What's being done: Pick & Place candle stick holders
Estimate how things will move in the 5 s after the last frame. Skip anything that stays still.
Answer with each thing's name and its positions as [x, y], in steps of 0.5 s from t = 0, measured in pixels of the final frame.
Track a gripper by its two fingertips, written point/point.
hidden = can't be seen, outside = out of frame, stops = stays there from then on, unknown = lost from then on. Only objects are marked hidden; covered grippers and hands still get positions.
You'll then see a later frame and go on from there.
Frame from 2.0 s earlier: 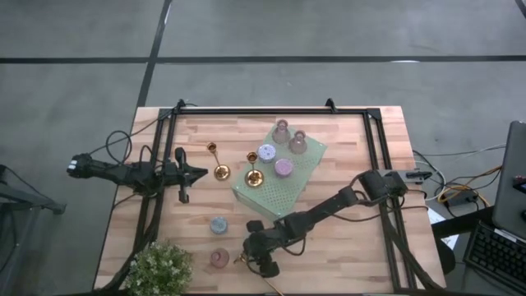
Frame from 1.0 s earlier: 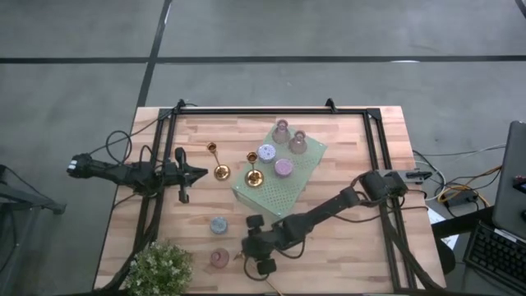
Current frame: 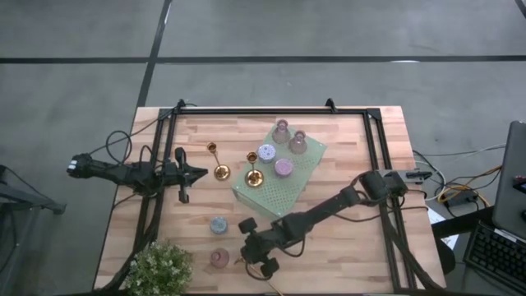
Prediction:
tall gold candlestick holder: [260, 275] [262, 274] [269, 269] [293, 274] [299, 281] [299, 289] [292, 288] [280, 280] [275, 275] stops
robot's left gripper: [208, 171]/[208, 173] [208, 171]/[208, 173] [208, 171]/[208, 173] [208, 171]/[208, 173] [208, 171]/[208, 172] [208, 171]/[208, 172] [208, 171]/[208, 172] [205, 178]/[205, 179] [200, 194]/[199, 198] [229, 217]/[223, 232] [260, 246]/[255, 261]
robot's right gripper: [244, 254]/[243, 253] [248, 250]/[248, 249] [259, 246]/[259, 246] [283, 247]/[283, 247] [313, 270]/[313, 270] [305, 286]/[305, 286] [285, 271]/[285, 271] [279, 260]/[279, 260] [273, 251]/[273, 251] stops

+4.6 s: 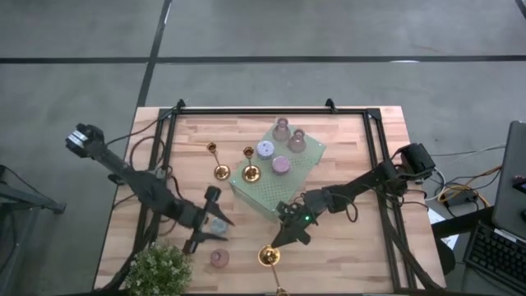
tall gold candlestick holder: [274, 271] [275, 272] [276, 272] [276, 273] [275, 274] [274, 276] [274, 272] [276, 259] [274, 246] [277, 239] [279, 237]
robot's left gripper: [232, 225]/[226, 240] [265, 250]/[259, 265] [281, 273]/[275, 288] [281, 275]/[274, 289] [279, 280]/[278, 284] [278, 281]/[278, 282] [275, 275]/[275, 276] [278, 257]/[278, 258] [276, 244]/[276, 245] [280, 235]/[280, 236] [281, 234]/[281, 235]
robot's right gripper: [272, 247]/[271, 247] [273, 248]/[273, 248] [273, 248]/[273, 248] [272, 248]/[272, 247] [272, 247]/[272, 247] [273, 248]/[273, 248] [280, 257]/[276, 253] [288, 266]/[281, 257] [279, 248]/[277, 237] [277, 245]/[274, 233] [274, 238]/[274, 236]

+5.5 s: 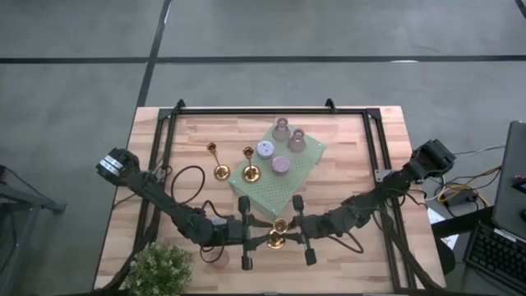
tall gold candlestick holder: [278, 234] [272, 211] [267, 188] [267, 173] stops
robot's left gripper: [277, 226]/[278, 234] [255, 217]/[256, 230] [234, 211]/[236, 223] [234, 211]/[236, 223] [234, 211]/[236, 223] [234, 211]/[236, 223] [232, 200]/[236, 211] [220, 174]/[227, 181] [215, 165]/[223, 171] [213, 156]/[221, 161] [212, 149]/[220, 152]
robot's right gripper: [274, 235]/[274, 235] [269, 219]/[269, 219] [264, 187]/[264, 187] [265, 175]/[265, 174] [265, 174]/[265, 174] [265, 177]/[267, 171] [277, 185]/[279, 174] [292, 211]/[292, 199] stops

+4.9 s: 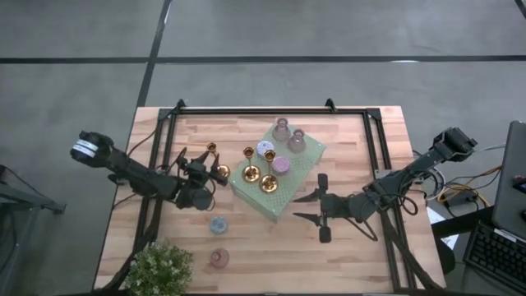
medium gold candlestick holder: [219, 163] [217, 163] [214, 163] [215, 170] [216, 183] [224, 213] [252, 233] [264, 238] [270, 239] stops
robot's left gripper: [212, 150]/[221, 154] [217, 149]/[218, 149] [218, 150]/[219, 151] [220, 157]/[220, 157] [222, 174]/[222, 175] [228, 209]/[228, 210] [256, 232]/[256, 233] [276, 239]/[276, 240] [279, 233]/[279, 234] stops
robot's right gripper: [293, 213]/[294, 203] [293, 213]/[294, 203] [294, 212]/[294, 203] [294, 212]/[294, 204] [294, 212]/[294, 204] [298, 231]/[295, 222] [287, 240]/[284, 229] [278, 246]/[274, 233] [272, 249]/[269, 238] [271, 242]/[270, 241] [272, 241]/[272, 240]

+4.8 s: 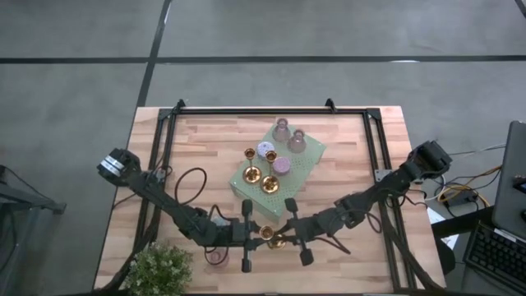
medium gold candlestick holder: [273, 238] [272, 237] [278, 239] [286, 231] [290, 200] [288, 191] [285, 188] stops
robot's left gripper: [280, 232]/[280, 234] [279, 230]/[280, 233] [279, 224]/[280, 239] [272, 219]/[273, 234] [269, 218]/[270, 233] [255, 212]/[255, 227] [246, 208]/[247, 222] [246, 207]/[247, 222] [246, 208]/[247, 222] [246, 208]/[246, 222] [246, 217]/[244, 230]
robot's right gripper: [271, 241]/[271, 241] [272, 240]/[272, 240] [275, 242]/[275, 242] [284, 236]/[284, 235] [289, 202]/[289, 202] [285, 190]/[285, 190] [282, 189]/[282, 189] [281, 188]/[281, 188] [280, 191]/[281, 185] [293, 207]/[293, 198] [289, 243]/[287, 235]

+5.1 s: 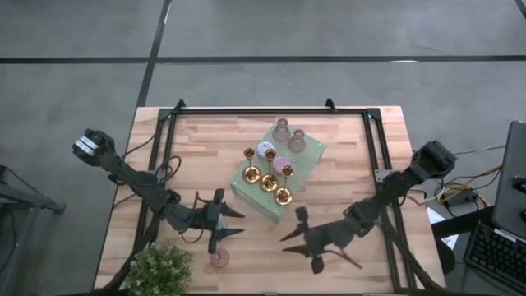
robot's left gripper: [246, 217]/[244, 230] [246, 223]/[245, 230] [231, 215]/[231, 216] [214, 203]/[214, 204] [210, 199]/[210, 200] [210, 199]/[210, 200] [210, 199]/[210, 200] [210, 199]/[210, 200] [220, 207]/[219, 212] [230, 246]/[228, 255] [225, 268]/[224, 277]
robot's right gripper: [283, 248]/[281, 240] [258, 260]/[255, 253] [242, 270]/[237, 259] [226, 263]/[222, 253] [225, 267]/[220, 258] [220, 267]/[216, 259] [221, 268]/[217, 260] [223, 266]/[220, 261] [245, 264]/[245, 264] [280, 254]/[280, 254] [292, 246]/[292, 246]

